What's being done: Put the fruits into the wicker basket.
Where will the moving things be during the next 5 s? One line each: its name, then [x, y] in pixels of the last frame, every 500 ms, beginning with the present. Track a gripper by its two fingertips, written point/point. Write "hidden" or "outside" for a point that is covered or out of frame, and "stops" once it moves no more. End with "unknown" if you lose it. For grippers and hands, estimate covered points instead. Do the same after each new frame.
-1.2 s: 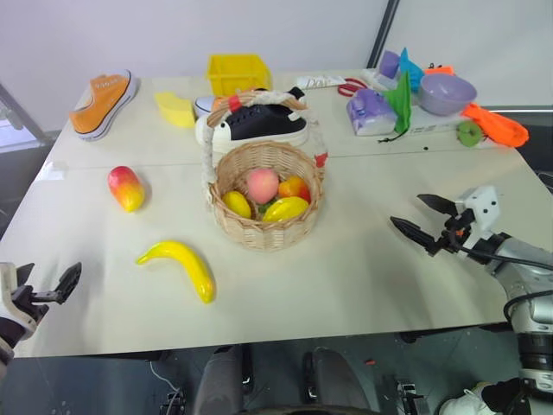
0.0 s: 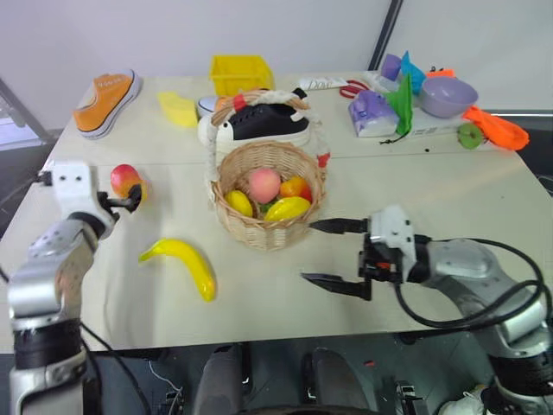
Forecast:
red and yellow mango: [129, 186] [129, 184] [126, 178] [156, 177] [258, 186] [264, 198] stops
yellow banana: [188, 260] [188, 259] [187, 260] [188, 260] [191, 258] [188, 259] [188, 259] [188, 259] [189, 259] [192, 257] [169, 226]
left gripper: [139, 184]/[100, 184] [141, 174]/[108, 175] [143, 185]/[113, 183] [180, 193]/[147, 182] [270, 201]/[244, 175] [242, 211]/[212, 186] [199, 235]/[159, 223] [210, 246]/[169, 241] [209, 252]/[169, 247] [207, 274]/[175, 269] [182, 253]/[157, 248]
right gripper: [300, 274]/[308, 225] [289, 271]/[298, 221] [291, 265]/[302, 216] [300, 250]/[313, 205] [303, 243]/[317, 199] [302, 242]/[317, 199] [296, 244]/[307, 198] [291, 246]/[299, 201] [289, 250]/[297, 204] [281, 252]/[286, 205] [281, 252]/[287, 205]

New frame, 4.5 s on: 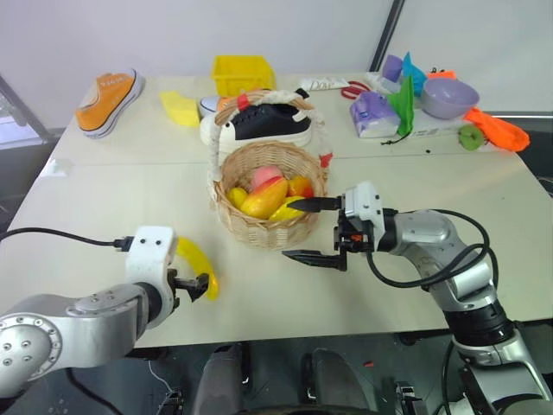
red and yellow mango: [264, 198] [264, 198] [264, 198] [259, 200] [260, 200] [261, 199] [261, 199] [261, 198] [283, 186] [353, 165] [415, 155]
yellow banana: [192, 257] [169, 226] [147, 195] [192, 149] [229, 150] [257, 159] [263, 177] [261, 178] [280, 168] [353, 147] [416, 141]
wicker basket: [269, 182] [269, 182] [269, 182] [264, 184] [265, 183] [266, 182] [266, 182] [266, 182] [289, 171] [363, 154] [422, 148]
yellow starfruit: [289, 209] [289, 209] [289, 209] [285, 211] [285, 210] [287, 209] [287, 209] [288, 209] [309, 199] [372, 183] [422, 176]
red-orange fruit: [298, 189] [298, 189] [298, 189] [294, 190] [295, 190] [296, 189] [296, 189] [296, 189] [316, 182] [384, 171] [442, 172]
left gripper: [207, 274]/[175, 269] [182, 253]/[157, 248] [157, 232]/[140, 227] [193, 202]/[173, 195] [221, 198]/[201, 187] [240, 199]/[223, 184] [244, 208]/[218, 179] [223, 213]/[194, 186] [225, 217]/[194, 190] [242, 214]/[214, 188] [232, 210]/[203, 188]
right gripper: [281, 252]/[286, 205] [281, 252]/[287, 205] [282, 252]/[289, 206] [285, 251]/[292, 204] [289, 247]/[298, 201] [294, 241]/[303, 197] [308, 227]/[324, 187] [318, 189]/[338, 163] [336, 151]/[352, 142] [411, 141]/[421, 136] [464, 154]/[487, 145]

